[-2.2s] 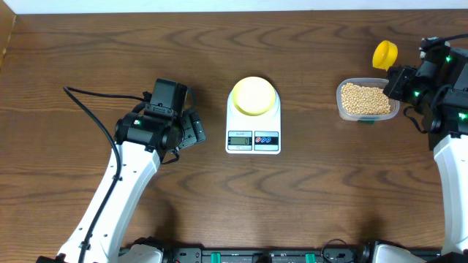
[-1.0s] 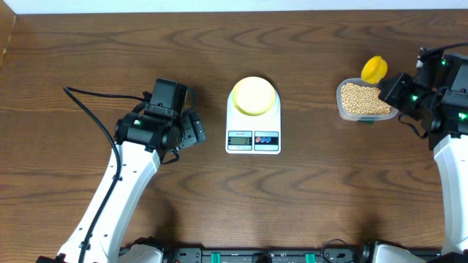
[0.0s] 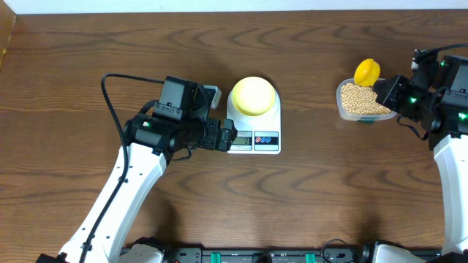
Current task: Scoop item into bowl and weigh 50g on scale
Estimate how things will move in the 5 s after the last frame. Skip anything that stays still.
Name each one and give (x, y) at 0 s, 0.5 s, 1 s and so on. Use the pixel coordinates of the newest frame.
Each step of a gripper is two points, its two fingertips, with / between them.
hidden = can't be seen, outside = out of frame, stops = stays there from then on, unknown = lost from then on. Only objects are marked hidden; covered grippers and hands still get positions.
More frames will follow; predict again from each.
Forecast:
yellow measuring scoop: (368, 74) (369, 71) (369, 70) (369, 69) (369, 69) (373, 73) (380, 79) (382, 87) (378, 93) (374, 98) (370, 99)
robot's left gripper: (203, 127)/(235, 133) (207, 127)/(240, 137) (213, 136)/(244, 150) (216, 131)/(246, 145) stops
robot's right gripper: (376, 85)/(376, 85) (377, 82)/(377, 82) (377, 82)/(377, 82) (377, 81)/(377, 81) (377, 81)/(377, 81) (381, 85)/(381, 85) (390, 93)/(390, 93) (385, 100)/(385, 100) (381, 104)/(381, 104) (374, 108)/(374, 108) (366, 108)/(366, 108)

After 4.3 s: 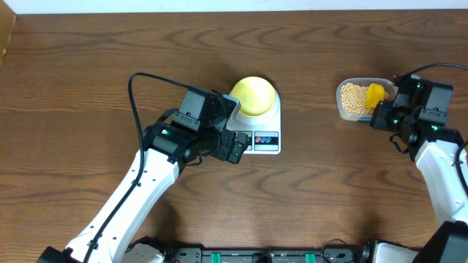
yellow measuring scoop: (376, 97) (371, 98) (367, 99) (365, 100) (364, 100) (368, 99) (372, 97) (379, 94) (377, 89) (352, 75) (313, 64)
robot's right gripper: (378, 107)/(378, 107) (367, 108)/(367, 108) (365, 110)/(365, 110) (367, 110)/(367, 110) (367, 108)/(367, 108) (372, 108)/(372, 108) (379, 107)/(379, 107) (389, 106)/(389, 106) (391, 104)/(391, 104) (368, 89)/(368, 89) (324, 78)/(324, 78)

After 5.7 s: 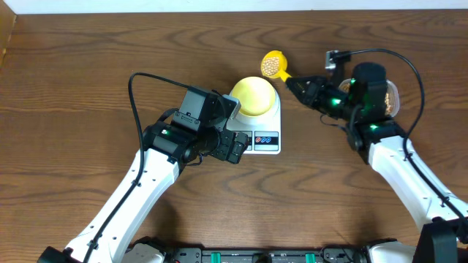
yellow measuring scoop: (276, 66) (268, 72) (268, 73) (268, 74) (264, 76) (260, 79) (258, 82) (256, 82) (259, 74) (295, 64) (371, 89)
robot's right gripper: (288, 81)/(288, 81) (278, 87)/(278, 87) (277, 90)/(277, 90) (278, 90)/(278, 90) (277, 91)/(277, 91) (269, 97)/(269, 97) (271, 98)/(271, 98) (271, 99)/(271, 99) (270, 93)/(270, 93) (315, 73)/(315, 73) (380, 107)/(380, 107)

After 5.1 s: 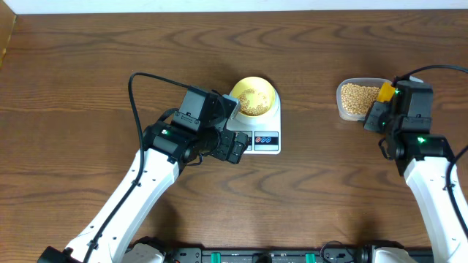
yellow measuring scoop: (386, 94) (378, 96) (368, 96) (363, 98) (361, 99) (362, 100) (362, 101) (365, 100) (368, 99) (372, 96) (363, 88)
robot's right gripper: (382, 109)/(382, 109) (370, 114)/(370, 114) (357, 111)/(357, 111) (360, 112)/(360, 112) (360, 111)/(360, 111) (364, 113)/(364, 113) (365, 112)/(365, 112) (365, 110)/(365, 110) (372, 110)/(372, 110) (383, 108)/(383, 108) (376, 102)/(376, 102)

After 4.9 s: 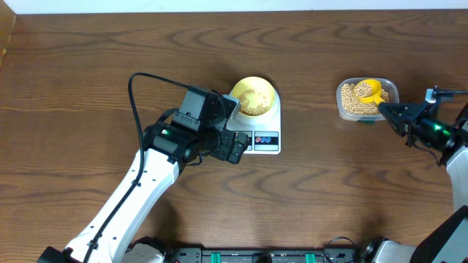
yellow measuring scoop: (369, 92) (339, 74) (298, 70) (273, 73) (267, 74) (266, 75) (258, 79) (258, 81) stops
robot's right gripper: (379, 105)/(379, 105) (351, 87)/(351, 87) (310, 83)/(310, 83) (283, 87)/(283, 87) (275, 91)/(275, 91) (275, 93)/(275, 93) (269, 97)/(269, 97) (269, 98)/(269, 98) (269, 98)/(269, 98) (271, 97)/(271, 97) (272, 101)/(272, 101)

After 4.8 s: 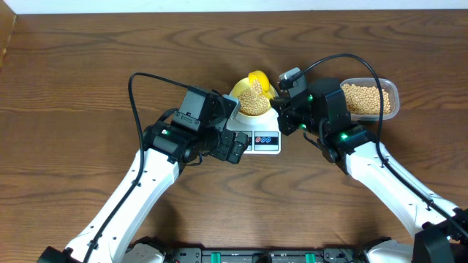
yellow measuring scoop: (260, 83) (259, 84) (257, 84) (257, 84) (262, 73) (298, 49) (364, 65) (368, 80) (372, 95) (368, 101) (364, 101)
robot's right gripper: (272, 101)/(272, 101) (272, 101)/(272, 101) (272, 101)/(272, 101) (272, 101)/(272, 101) (268, 91)/(268, 91) (318, 64)/(318, 64) (367, 84)/(367, 84) (374, 106)/(374, 106) (376, 112)/(376, 112) (366, 113)/(366, 113) (362, 115)/(362, 115)

